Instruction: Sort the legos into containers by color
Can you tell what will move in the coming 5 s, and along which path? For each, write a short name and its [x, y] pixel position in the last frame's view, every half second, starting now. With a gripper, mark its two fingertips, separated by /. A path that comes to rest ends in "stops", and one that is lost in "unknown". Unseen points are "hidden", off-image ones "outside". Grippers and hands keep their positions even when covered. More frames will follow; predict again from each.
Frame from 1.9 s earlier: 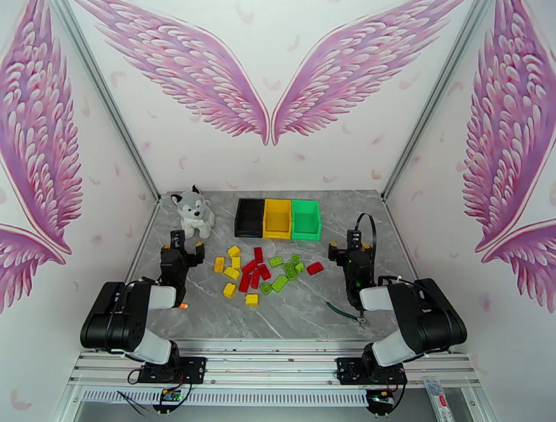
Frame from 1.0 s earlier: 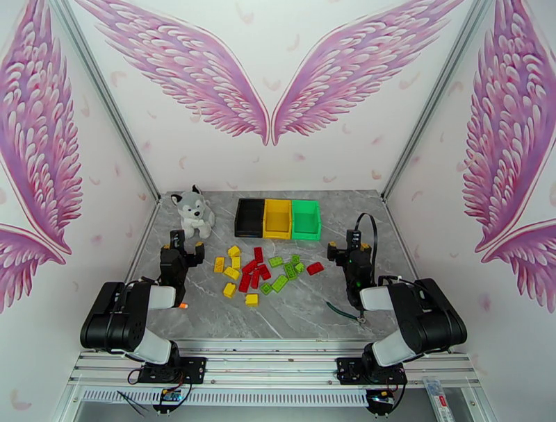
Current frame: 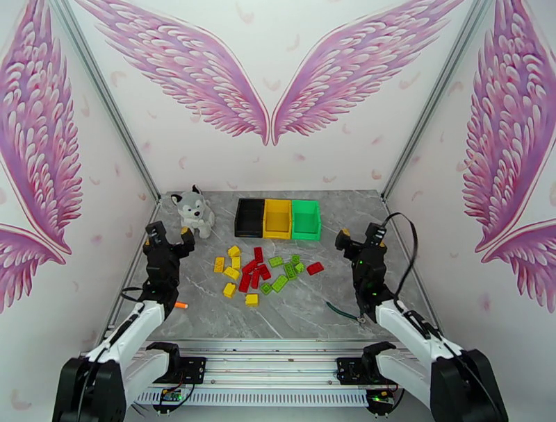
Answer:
left gripper: [149, 240]/[185, 229] [171, 245]/[204, 236] [193, 250]/[222, 243] [183, 259]/[211, 248] [184, 260]/[211, 250] [186, 260]/[213, 250] [190, 260]/[215, 249] [209, 260]/[234, 254] [240, 261]/[264, 264] [244, 262]/[268, 265] [227, 255]/[254, 255]
right gripper: [344, 230]/[381, 243] [310, 248]/[337, 248] [275, 266]/[292, 253] [245, 293]/[257, 274] [244, 303]/[257, 287] [244, 306]/[256, 293] [245, 304]/[255, 295] [258, 282]/[267, 273] [289, 241]/[297, 235] [296, 218]/[305, 214] [288, 221]/[302, 214]

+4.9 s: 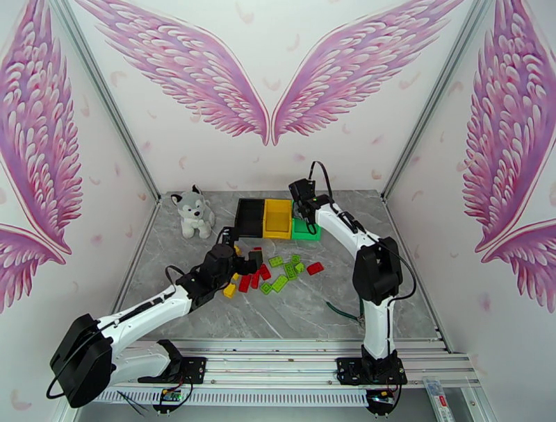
yellow square lego brick: [229, 290] [229, 290] hidden hidden hidden hidden hidden hidden hidden [307, 228] hidden
left gripper: [233, 255]/[259, 256] [206, 252]/[233, 248] [193, 255]/[221, 249] [181, 257]/[209, 250] [171, 260]/[199, 251] [171, 260]/[199, 251] [173, 259]/[202, 249] [206, 257]/[233, 254] [241, 259]/[266, 262] [244, 261]/[268, 264] [224, 255]/[247, 255]
right gripper: [295, 215]/[309, 210] [260, 242]/[275, 228] [247, 263]/[261, 248] [234, 284]/[247, 269] [223, 301]/[236, 285] [223, 298]/[234, 286] [226, 297]/[235, 288] [259, 268]/[269, 260] [293, 229]/[302, 223] [295, 213]/[308, 207] [279, 224]/[294, 214]

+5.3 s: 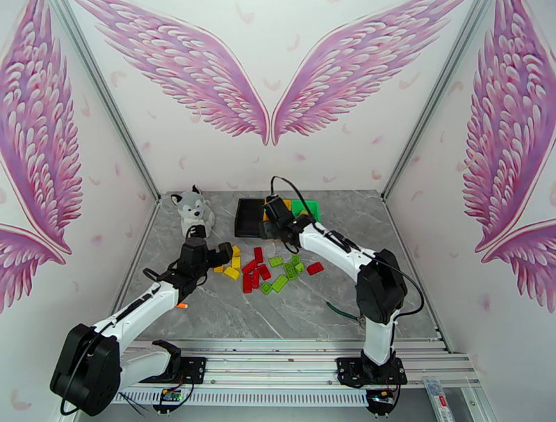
yellow rectangular lego brick: [219, 265] [219, 265] [219, 265] hidden hidden hidden hidden [302, 222] stops
left gripper: [206, 251]/[229, 248] [203, 255]/[223, 252] [209, 261]/[227, 261] [213, 264]/[229, 266] [216, 262]/[227, 264] [240, 244]/[250, 247] [288, 220]/[296, 224] [293, 211]/[304, 218] [280, 214]/[294, 221] [248, 241]/[264, 245] [229, 255]/[246, 259]
right gripper: [262, 234]/[277, 222] [239, 253]/[253, 241] [244, 258]/[258, 244] [253, 261]/[267, 247] [257, 261]/[271, 246] [286, 254]/[303, 243] [313, 244]/[337, 240] [313, 244]/[337, 241] [304, 247]/[327, 243] [281, 258]/[301, 251] [266, 265]/[285, 255]

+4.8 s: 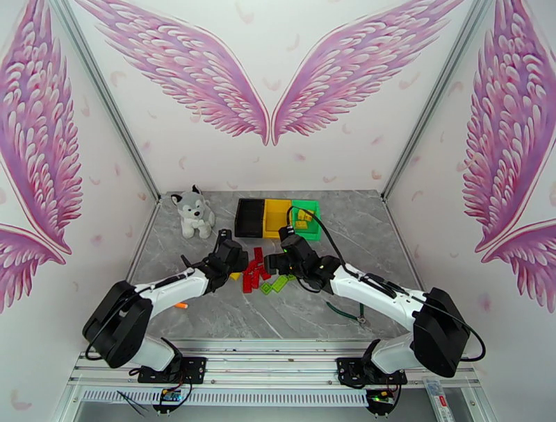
left gripper: [229, 256]/[246, 260] [229, 253]/[246, 257] [231, 250]/[247, 255] [234, 248]/[247, 252] [237, 246]/[248, 250] [260, 237]/[270, 241] [290, 221]/[298, 226] [295, 210]/[306, 216] [273, 223]/[288, 230] [241, 254]/[257, 258] [231, 263]/[246, 267]
right gripper: [267, 265]/[285, 255] [266, 265]/[284, 255] [266, 264]/[285, 255] [267, 263]/[285, 254] [267, 262]/[286, 253] [280, 255]/[299, 248] [297, 249]/[319, 245] [299, 249]/[321, 245] [291, 253]/[312, 248] [272, 262]/[291, 253] [268, 264]/[286, 255]

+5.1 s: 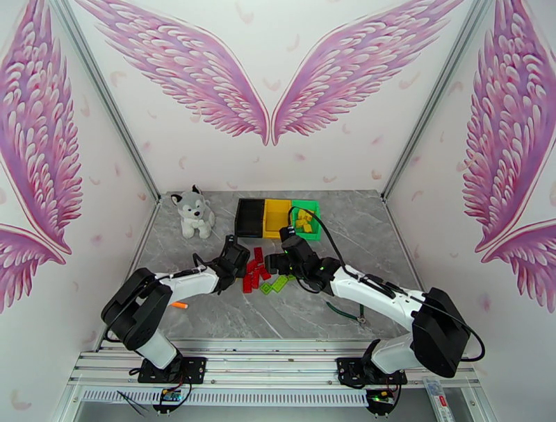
yellow lego brick: hidden hidden hidden hidden hidden [272, 243] [294, 222] [304, 217] [308, 219] stops
left gripper: [228, 265]/[243, 269] [230, 261]/[245, 266] [232, 260]/[245, 266] [236, 258]/[247, 263] [239, 256]/[250, 260] [260, 244]/[268, 249] [285, 218]/[292, 224] [288, 209]/[299, 215] [265, 223]/[279, 227] [228, 263]/[246, 267] [225, 276]/[244, 281]
right gripper: [267, 265]/[285, 255] [267, 265]/[285, 255] [267, 265]/[285, 255] [268, 263]/[287, 254] [270, 261]/[289, 252] [280, 256]/[300, 249] [289, 253]/[312, 247] [292, 252]/[314, 247] [281, 257]/[303, 250] [270, 263]/[289, 254] [267, 264]/[285, 254]

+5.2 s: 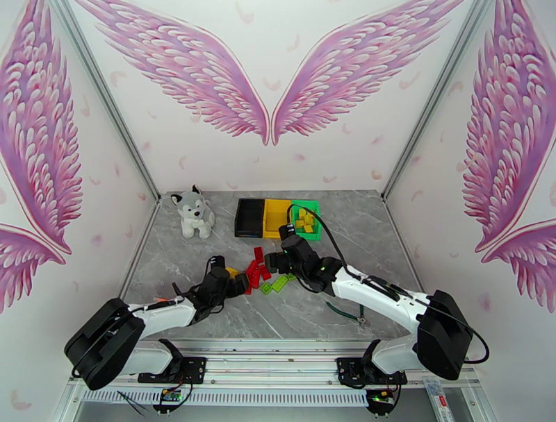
yellow rectangular lego brick: [231, 273] hidden hidden hidden [247, 260] hidden [301, 213] [301, 222] stops
left gripper: [228, 278]/[246, 284] [226, 271]/[243, 276] [230, 266]/[245, 271] [236, 261]/[248, 266] [247, 253]/[257, 257] [277, 226]/[286, 231] [294, 206]/[303, 212] [285, 212]/[299, 218] [262, 228]/[281, 231] [227, 251]/[248, 254] [226, 257]/[247, 260]
right gripper: [267, 264]/[285, 254] [268, 263]/[286, 253] [268, 262]/[287, 252] [268, 261]/[287, 252] [272, 259]/[292, 251] [293, 251]/[315, 247] [306, 247]/[331, 246] [302, 250]/[325, 248] [294, 257]/[314, 252] [287, 259]/[305, 253] [285, 261]/[303, 254]

